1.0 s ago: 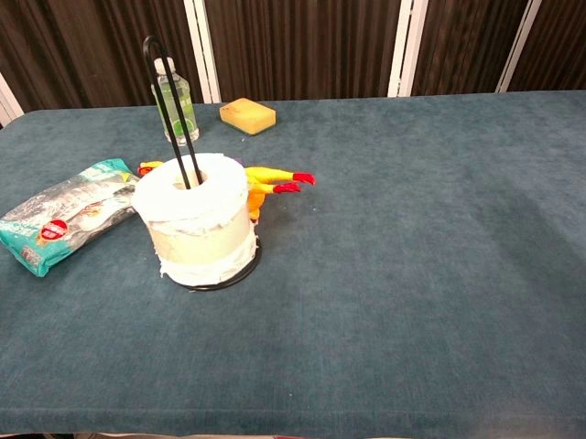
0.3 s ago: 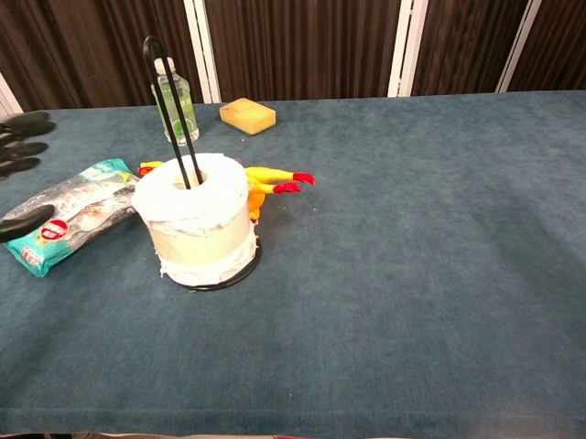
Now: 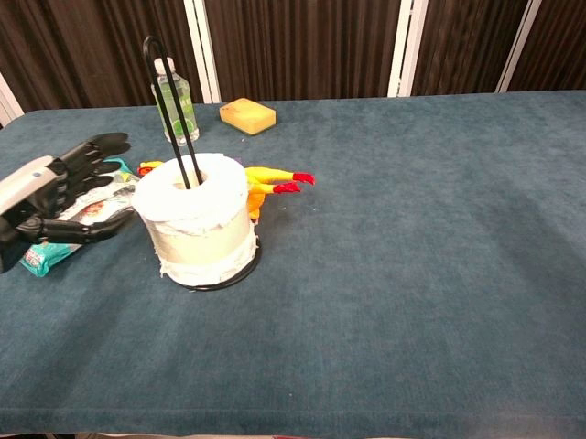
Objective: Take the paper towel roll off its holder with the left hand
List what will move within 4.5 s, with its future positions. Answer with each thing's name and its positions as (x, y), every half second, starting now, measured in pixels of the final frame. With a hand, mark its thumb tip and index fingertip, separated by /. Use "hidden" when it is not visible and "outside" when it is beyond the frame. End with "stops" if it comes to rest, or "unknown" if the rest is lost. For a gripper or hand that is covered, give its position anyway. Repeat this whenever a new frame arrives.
white paper towel roll: (197, 219) (197, 219) (208, 216) (187, 161) (140, 36) (32, 24) (54, 173) (90, 256) (79, 262) (75, 269)
black wire paper towel holder: (199, 180) (199, 180) (205, 177) (204, 169) stops
left robot hand: (133, 211)/(127, 136) (180, 220)/(171, 145) (207, 218)/(190, 149) (204, 206)/(195, 152) outside outside (41, 220)/(44, 138) (83, 271)/(93, 194) (64, 274)/(69, 176) outside

